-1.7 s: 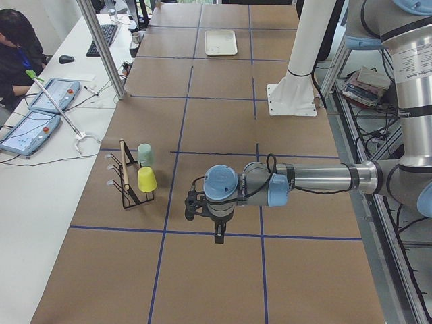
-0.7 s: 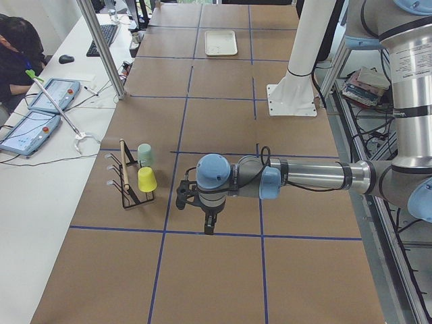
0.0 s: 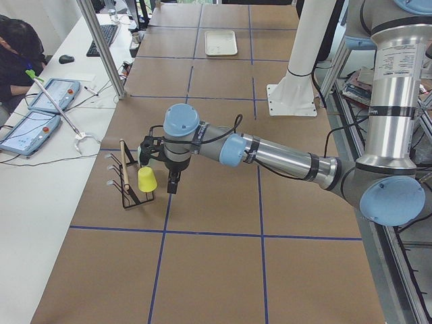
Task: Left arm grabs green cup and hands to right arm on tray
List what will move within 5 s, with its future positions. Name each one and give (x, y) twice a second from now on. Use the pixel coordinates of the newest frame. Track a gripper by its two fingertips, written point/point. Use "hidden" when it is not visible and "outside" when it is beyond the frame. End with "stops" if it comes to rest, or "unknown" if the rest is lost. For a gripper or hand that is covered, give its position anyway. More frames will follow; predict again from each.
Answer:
robot's left gripper: (173, 190)/(177, 167) (166, 168)/(169, 147) (155, 152)/(156, 133) (142, 142)/(141, 127) (136, 143)/(135, 129) (133, 148)/(133, 134) (134, 151)/(135, 137) (136, 157)/(137, 143) (137, 159)/(138, 145) (138, 159)/(139, 145) (141, 159)/(141, 146)

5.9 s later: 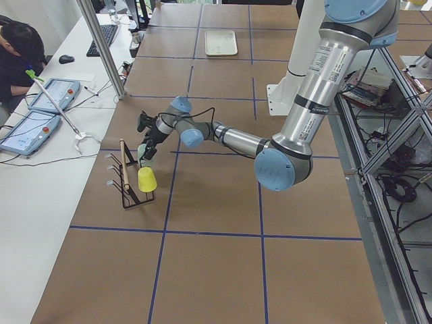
pale green cup: (145, 155) (146, 154) (148, 153) (144, 147) (141, 141) (144, 131) (150, 120) (169, 103) (193, 86) (205, 78) (210, 74)
robot's left gripper: (142, 160)/(142, 147) (141, 160)/(142, 149) (143, 158)/(144, 149) (145, 157)/(146, 147) (137, 147)/(138, 137) (131, 135)/(132, 124) (142, 127)/(140, 115) (166, 111)/(162, 99) (187, 90)/(183, 78) (197, 81)/(193, 69) (201, 79)/(196, 67)
robot's right gripper: (231, 5)/outside (231, 5)/outside (231, 5)/outside (231, 5)/outside (231, 5)/outside (230, 5)/outside (227, 3)/outside (222, 6)/(221, 3) (218, 14)/(216, 14) (216, 11)/(215, 14) (214, 12)/(213, 17)

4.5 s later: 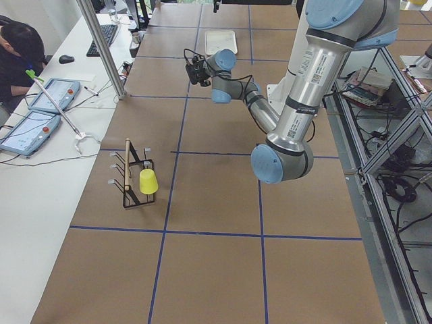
pale green cup: (205, 78) (209, 74) (214, 66) (220, 54) (224, 48) (226, 49) (227, 49) stops
robot's left gripper: (197, 81)/(193, 69) (201, 79)/(196, 67) (205, 72)/(200, 60) (215, 60)/(211, 48) (218, 61)/(215, 49) (219, 61)/(216, 50) (220, 62)/(216, 51) (222, 63)/(218, 52) (224, 63)/(220, 51) stops
robot's right gripper: (216, 11)/(215, 14) (214, 12)/(213, 17) (221, 19)/(220, 29) (230, 22)/(230, 36) (237, 23)/(237, 39) (231, 31)/(232, 47) (228, 33)/(229, 49) (224, 32)/(225, 49) (223, 32)/(224, 49) (222, 34)/(223, 50) (222, 37)/(223, 49)

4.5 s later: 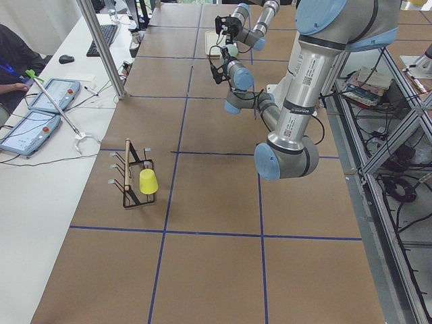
pale green cup: (230, 50) (230, 50) (230, 49) (229, 49) (229, 49) (229, 49) (224, 48) (217, 47) (212, 45) (211, 34) (211, 25)
robot's left gripper: (226, 62)/(222, 51) (226, 62)/(222, 51) (226, 62)/(222, 51) (227, 60)/(223, 49) (227, 60)/(223, 49) (227, 64)/(222, 47) (219, 62)/(214, 45) (200, 72)/(195, 55) (186, 102)/(183, 84) (195, 129)/(197, 113) (195, 168)/(204, 152)
robot's right gripper: (222, 34)/(223, 50) (222, 36)/(223, 49) (222, 37)/(223, 49) (222, 41)/(223, 48) (223, 43)/(223, 47) (224, 45)/(224, 45) (226, 46)/(226, 46) (222, 47)/(222, 48) (208, 44)/(208, 44) (210, 37)/(210, 37) (209, 27)/(209, 27)

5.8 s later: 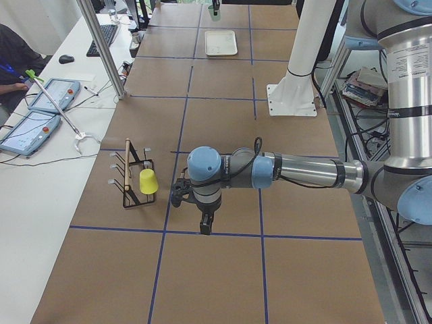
pale green cup: (215, 13) (215, 20) (217, 27) (218, 33) (218, 35) stops
robot's left gripper: (208, 230)/(213, 206) (209, 229)/(213, 205) (209, 229)/(213, 205) (210, 225)/(213, 201) (210, 226)/(213, 202) (209, 226)/(212, 202) (208, 228)/(212, 204) (212, 240)/(215, 215) (218, 246)/(220, 220) (222, 247)/(223, 222) (223, 247)/(224, 222)
robot's right gripper: (215, 17)/(215, 17) (216, 25)/(216, 24) (218, 33)/(218, 33) (219, 38)/(219, 38) (219, 42)/(219, 39) (219, 39)/(217, 33) (219, 24)/(216, 18) (225, 8)/(223, 2) (230, 7)/(229, 1) stops

